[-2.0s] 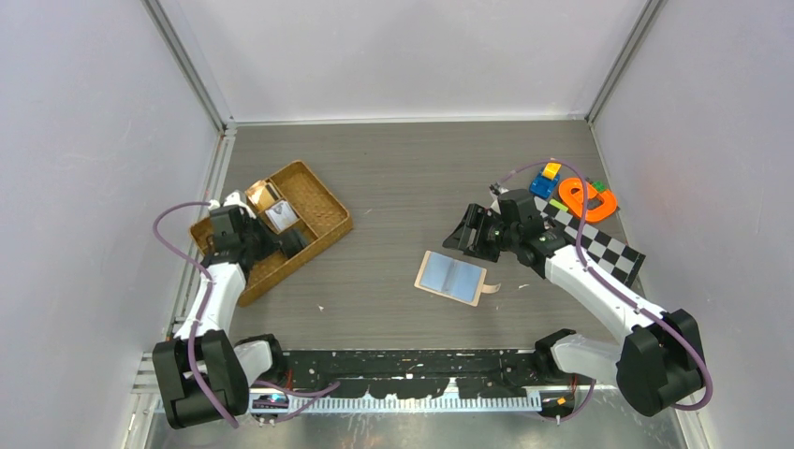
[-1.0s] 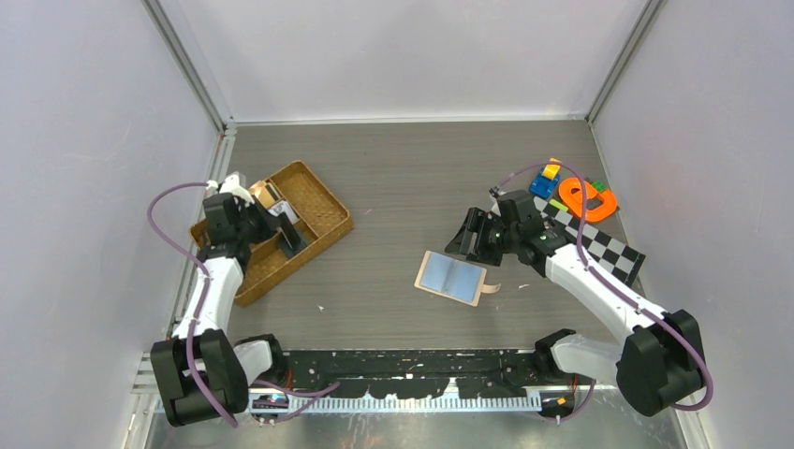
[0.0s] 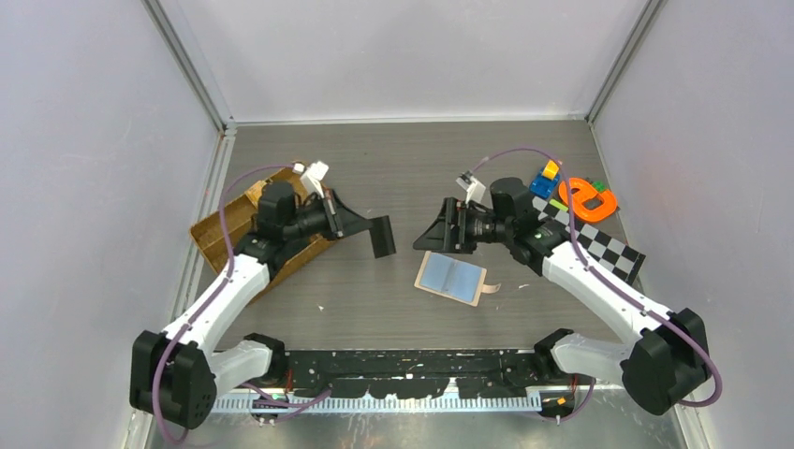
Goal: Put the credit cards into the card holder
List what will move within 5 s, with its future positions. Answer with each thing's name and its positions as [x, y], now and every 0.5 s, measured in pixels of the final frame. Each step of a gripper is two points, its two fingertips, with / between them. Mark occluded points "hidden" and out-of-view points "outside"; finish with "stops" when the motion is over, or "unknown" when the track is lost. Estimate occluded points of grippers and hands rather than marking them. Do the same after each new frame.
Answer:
black credit card: [382, 236] [409, 243] [431, 247] [462, 273] [458, 276] stops
robot's left gripper: [371, 223]/[371, 223] [398, 229]/[399, 229] [406, 245]/[416, 243] [412, 262]/[430, 261] [412, 269]/[429, 269] [413, 269]/[429, 269] [414, 269]/[428, 270] [415, 269]/[423, 270] [416, 269]/[422, 270] stops
robot's right gripper: [415, 245]/[432, 247] [408, 247]/[417, 248] [439, 240]/[439, 240] [463, 278]/[463, 278] [458, 281]/[458, 281] stops

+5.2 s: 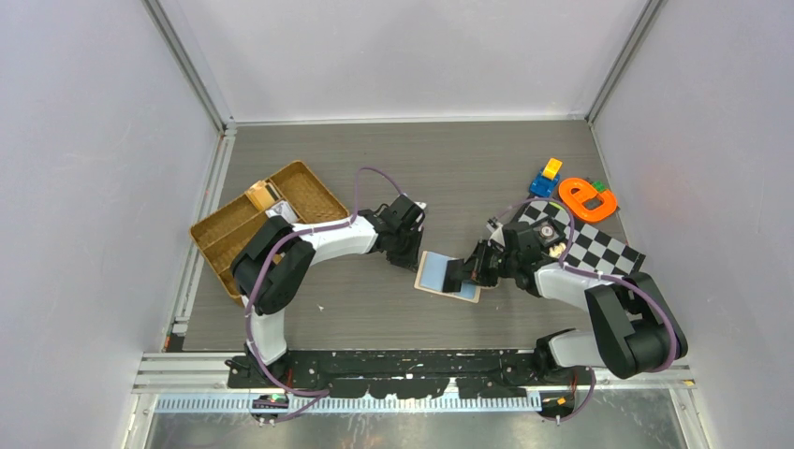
black credit card: [453, 275] [452, 274] [451, 274] [454, 274] [459, 274] [464, 273] [475, 272] [488, 278] [489, 279] [485, 277] [476, 273]
beige card holder with blue sleeves: [449, 277] [449, 277] [449, 277] [452, 277] [457, 277] [461, 276] [472, 275] [485, 280] [485, 280] [482, 279] [477, 275]
robot's left gripper: [416, 269]/[416, 269] [416, 269]/[416, 269] [416, 269]/[417, 269] [416, 269]/[417, 269] [418, 270]/[418, 270] [425, 272]/[425, 272] [426, 272]/[426, 272] [426, 272]/[426, 272] [426, 272]/[427, 272] [433, 276]/[433, 276] [441, 279]/[441, 279]
robot's right gripper: [453, 277]/[453, 277] [451, 274]/[451, 274] [450, 274]/[450, 274] [451, 273]/[456, 276] [453, 270]/[464, 276] [450, 267]/[468, 275] [461, 267]/[481, 275] [472, 276]/[495, 282] [476, 278]/[500, 284] [473, 275]/[496, 281] [465, 269]/[484, 275]

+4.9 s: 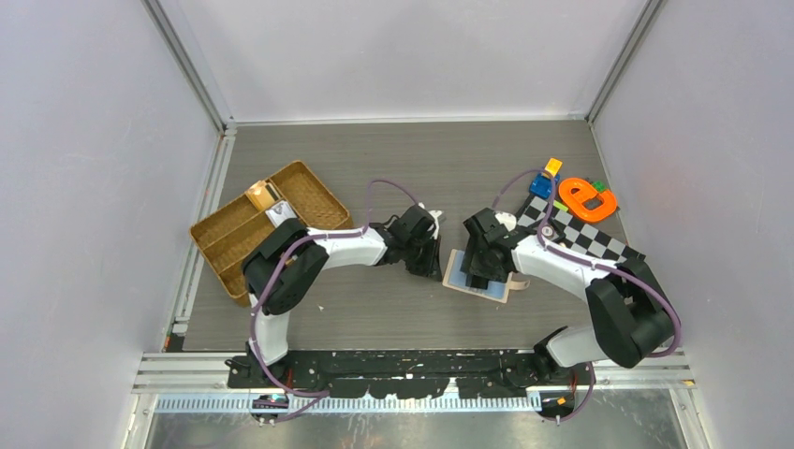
black credit card: [479, 274] [470, 269] [468, 269] [460, 268] [455, 268] [454, 268] [454, 268] [453, 268] [447, 268] hidden [443, 268]
beige card holder with blue sleeves: [478, 275] [474, 273] [474, 273] [474, 272] [469, 274] [468, 274] [468, 274] [466, 270] [448, 267] stops
robot's left gripper: [440, 279]/[441, 279] [441, 279]/[441, 279] [441, 279]/[441, 279] [440, 279]/[441, 279] [422, 278]/[431, 280] [392, 249]/[412, 252] [367, 232]/[387, 236] [364, 234]/[384, 240] [366, 235]/[385, 240] [365, 239]/[385, 244] [375, 238]/[394, 242]
robot's right gripper: [467, 271]/[489, 277] [463, 267]/[479, 273] [461, 266]/[478, 273] [452, 264]/[468, 271] [455, 261]/[478, 269] [505, 267]/[529, 281] [516, 281]/[521, 284] [508, 254]/[509, 254] [445, 258]/[446, 258] [410, 260]/[421, 262] [442, 224]/[469, 231]

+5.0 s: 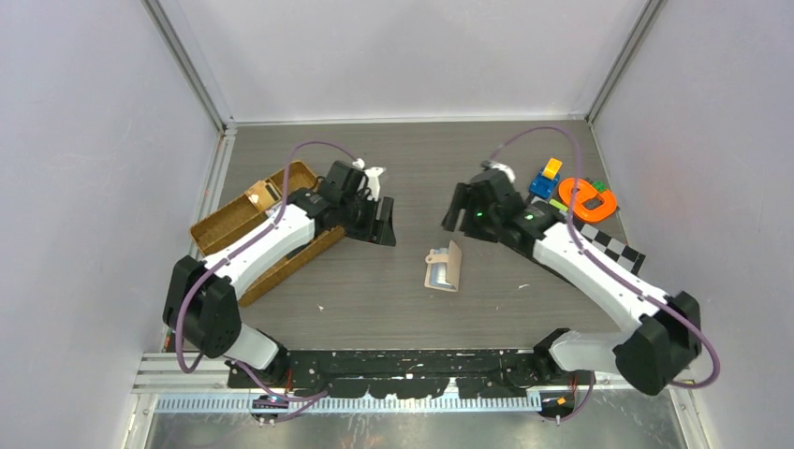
beige card holder with blue sleeves: [443, 267] [443, 267] [440, 268] [442, 265] [449, 256] [476, 238] [459, 260] [447, 272] stops
robot's left gripper: [376, 239]/[395, 242] [403, 243]/[422, 247] [412, 252]/[430, 255] [419, 259]/[428, 261] [420, 259]/[431, 260] [375, 224]/[399, 226] [350, 243]/[373, 242] [337, 253]/[360, 251] [382, 269]/[402, 268] [413, 271]/[430, 271] [426, 271]/[438, 272]
robot's right gripper: [444, 224]/[471, 230] [465, 265]/[485, 272] [442, 263]/[459, 270] [440, 261]/[453, 269] [439, 262]/[442, 264] [478, 234]/[483, 235] [465, 267]/[472, 266] [419, 256]/[446, 256] [475, 266]/[494, 272] [475, 269]/[486, 275] [476, 272]/[479, 274]

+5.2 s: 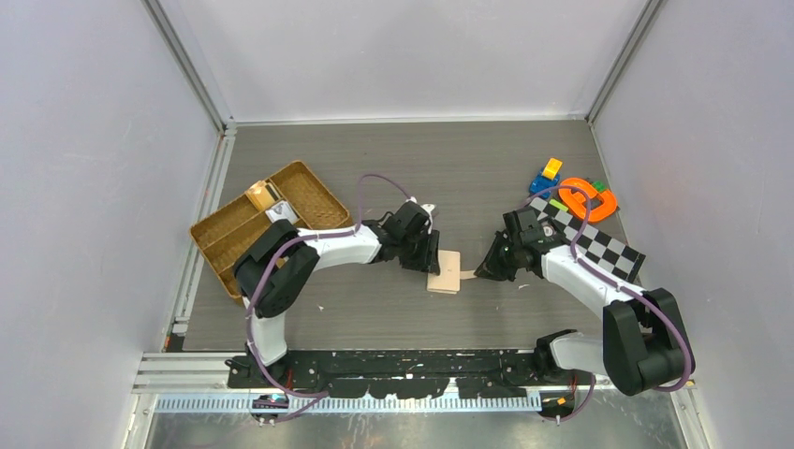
robot's right gripper: [477, 273]/[478, 273] [469, 267]/[469, 267] [452, 270]/[452, 270] stops

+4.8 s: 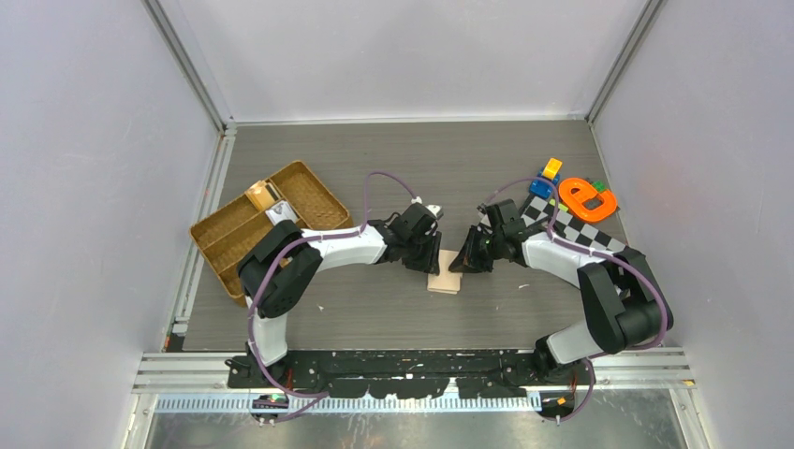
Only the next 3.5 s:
robot's left gripper: [430, 271]/[438, 273] [430, 271]/[437, 272] [430, 271]/[437, 272] [430, 271]/[437, 272] [430, 271]/[437, 272] [416, 269]/[434, 273] [363, 239]/[392, 239] [276, 200]/[316, 199]
robot's right gripper: [451, 269]/[451, 269] [450, 269]/[450, 269] [451, 269]/[451, 269] [450, 271]/[450, 271] [445, 270]/[445, 270] [452, 264]/[457, 265] [478, 243]/[495, 249] [530, 209]/[550, 217]

